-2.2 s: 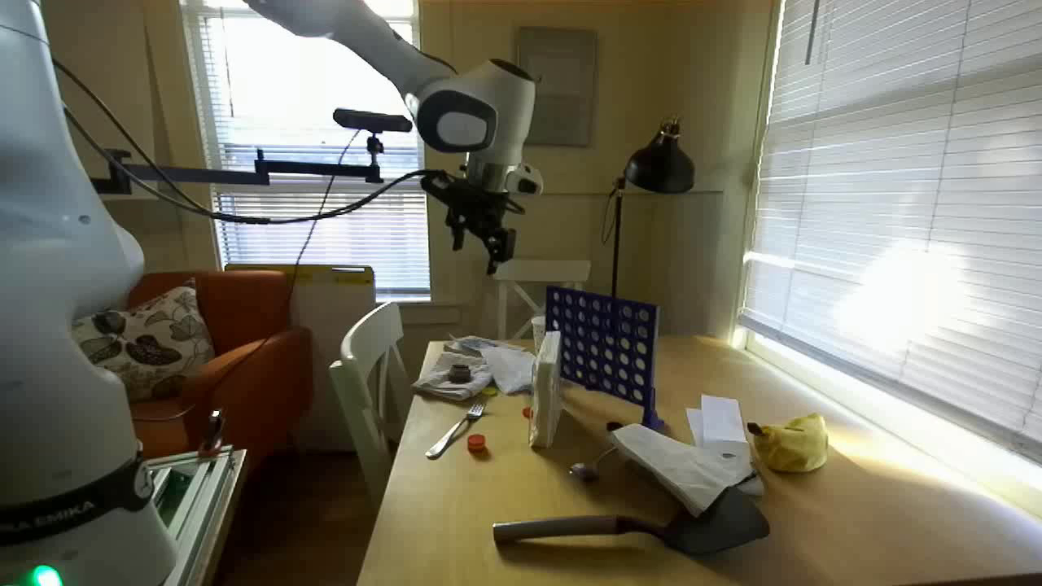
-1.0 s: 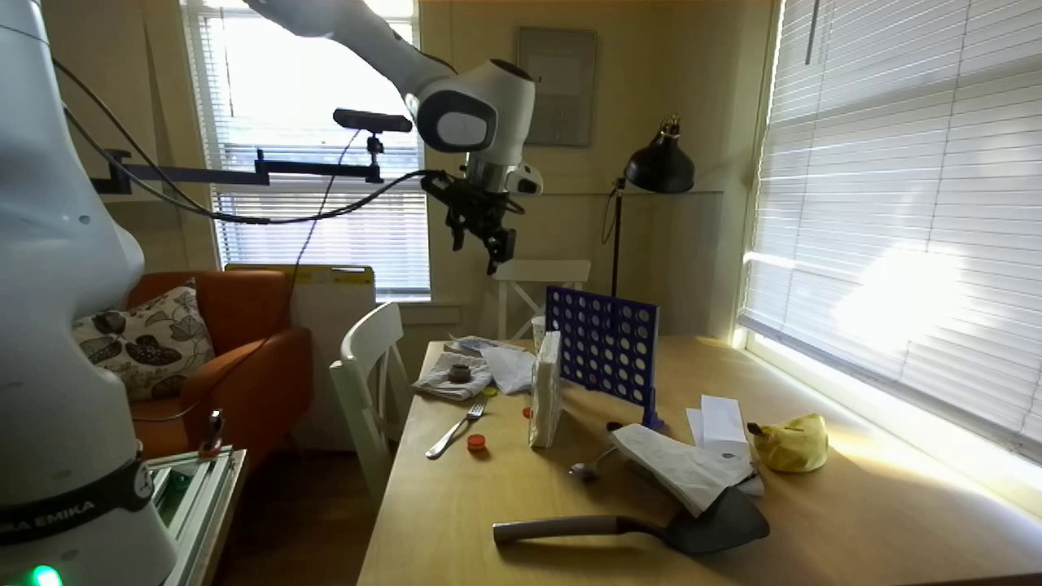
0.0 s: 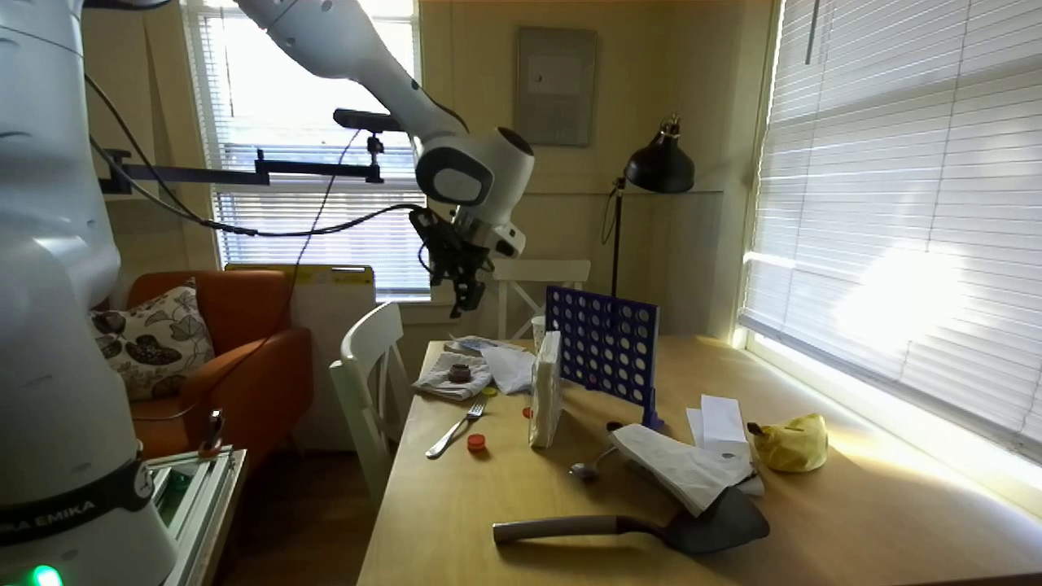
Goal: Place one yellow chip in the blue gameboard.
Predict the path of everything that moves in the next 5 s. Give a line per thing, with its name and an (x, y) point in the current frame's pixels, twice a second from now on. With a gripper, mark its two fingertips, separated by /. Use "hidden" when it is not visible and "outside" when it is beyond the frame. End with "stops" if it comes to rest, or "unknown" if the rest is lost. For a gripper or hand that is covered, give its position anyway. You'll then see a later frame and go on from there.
gripper: (454, 318)/(436, 288) (427, 313)/(419, 285) (423, 320)/(419, 293) (434, 326)/(430, 300) (449, 356)/(447, 337) (449, 386)/(455, 361) (450, 398)/(460, 368) (471, 413)/(478, 386) (468, 422)/(476, 395) (473, 429)/(481, 401) (474, 428)/(482, 400)

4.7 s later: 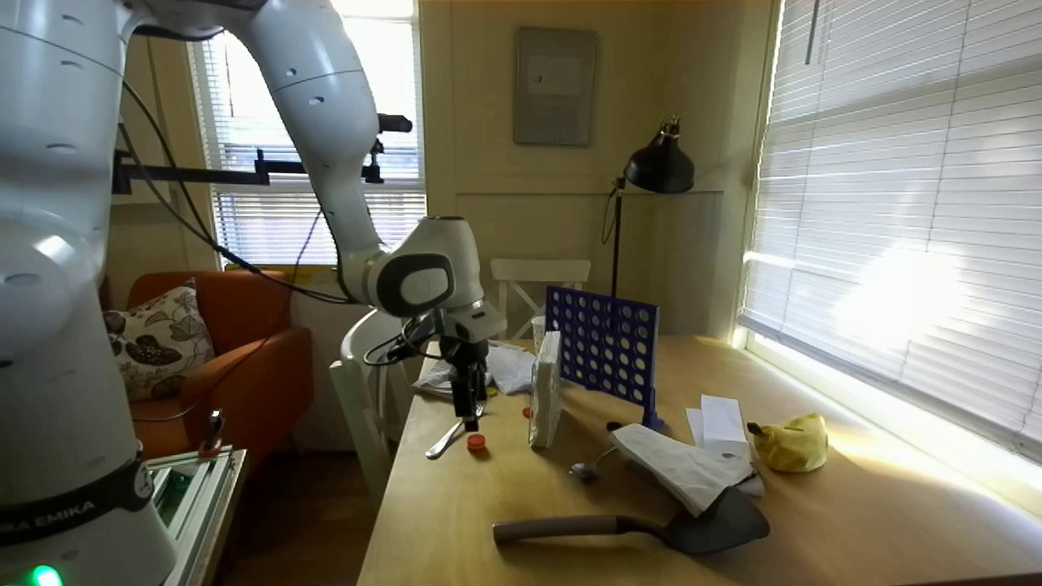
red chip: (475, 439) (475, 439) (475, 439) (475, 439) (475, 439) (475, 439) (475, 439) (475, 439) (470, 437) (451, 429) (431, 436)
gripper: (474, 428)/(482, 400) (474, 428)/(482, 400) (474, 429)/(483, 400) (469, 437)/(479, 408) (470, 443)/(479, 414) (471, 443)/(478, 418) (477, 446)/(483, 422) (478, 449)/(484, 428) (484, 445)/(488, 429) (485, 438)/(485, 435) (490, 439)/(490, 438)

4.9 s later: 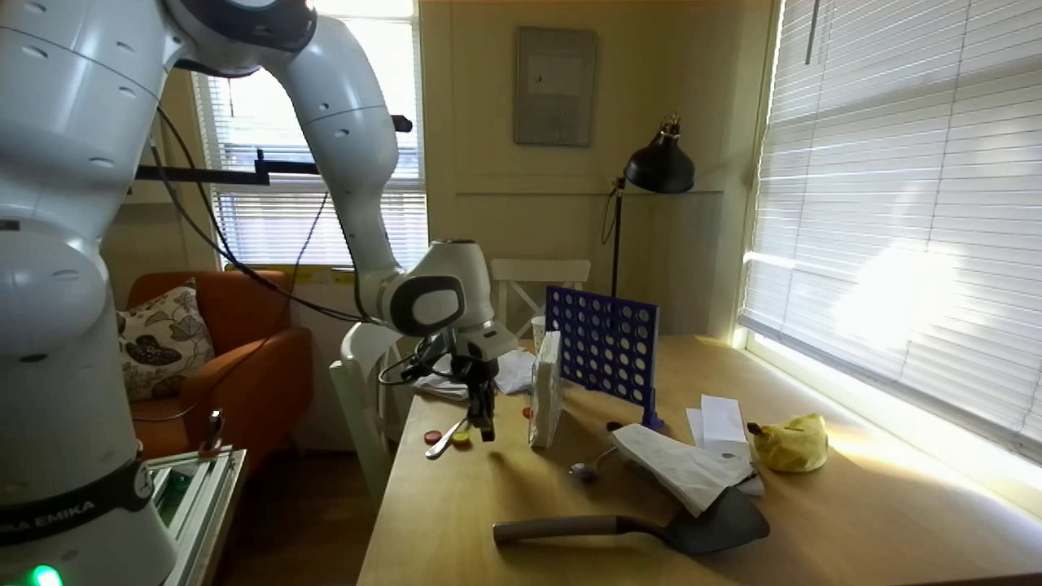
gripper: (489, 438)/(489, 438) (474, 432)/(477, 420) (454, 425)/(461, 401) (450, 435)/(462, 410) (448, 446)/(464, 421) (458, 446)/(474, 422) (460, 442)/(475, 419) (462, 444)/(475, 425) (465, 442)/(475, 425) (468, 438)/(474, 429) (473, 436)/(478, 428)

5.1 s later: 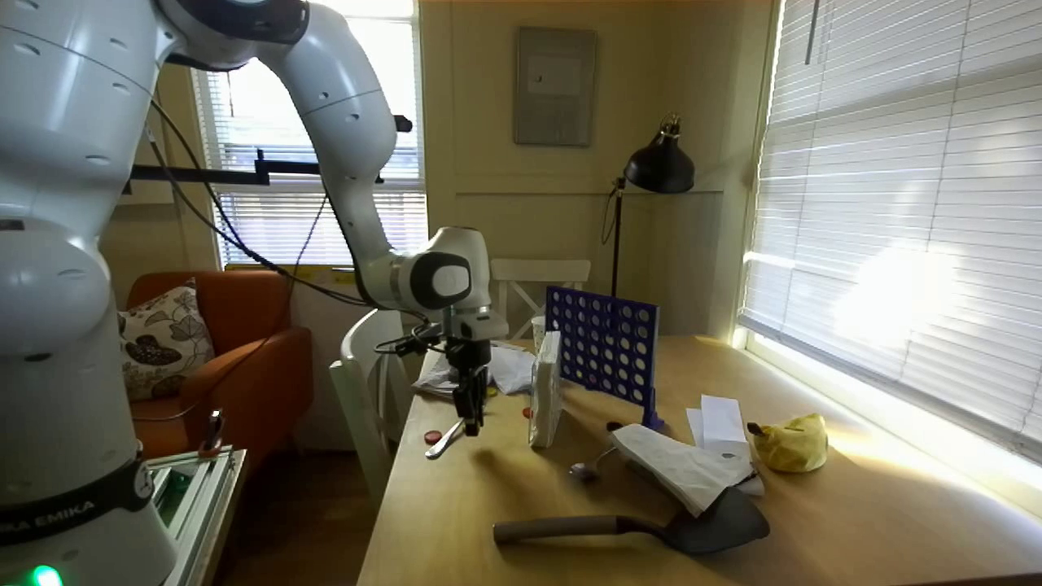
yellow chip: (472, 428) (471, 439) (471, 444) (474, 438) (478, 430) (479, 428) (479, 427) (479, 426) (484, 411) (498, 375) (517, 337)
gripper: (474, 434)/(478, 426) (474, 444)/(478, 436) (474, 450)/(478, 441) (476, 445)/(480, 437) (482, 435)/(485, 426) (482, 433)/(485, 425) (482, 433)/(485, 425) (481, 432)/(484, 424) (486, 426)/(489, 418) (523, 374)/(521, 365) (511, 340)/(508, 330)

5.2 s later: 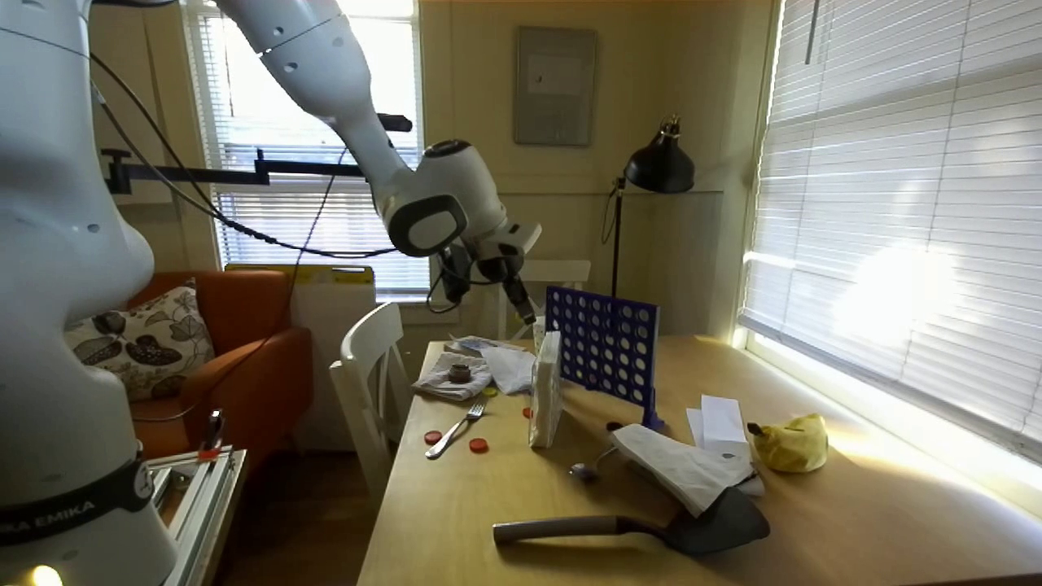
yellow chip: (531, 321) (561, 301) (578, 288) (595, 281) (602, 288) (599, 282) (595, 276) (598, 284) (606, 285) stops
gripper: (531, 322)/(526, 312) (582, 292)/(571, 285) (589, 292)/(576, 285) (612, 281)/(599, 276) (614, 285)/(601, 282) (614, 282)/(600, 280) (606, 270)/(592, 270) (611, 279)/(597, 279) (614, 283)/(600, 282) stops

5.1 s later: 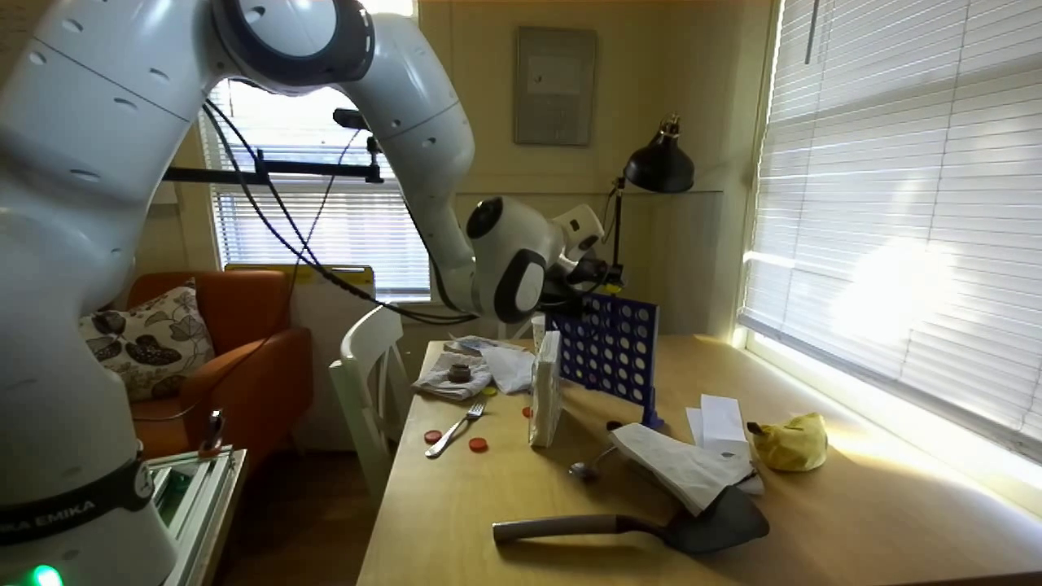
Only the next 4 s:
yellow chip: (612, 288) (610, 289) (609, 290) (611, 295) (610, 303) (610, 362) (609, 413) stops
gripper: (622, 285)/(609, 283) (621, 288)/(607, 286) (618, 284)/(605, 283) (620, 291)/(606, 289) (621, 291)/(607, 289) (631, 294)/(598, 289) (625, 276)/(588, 270) (620, 272)/(580, 272) (616, 284)/(574, 290)

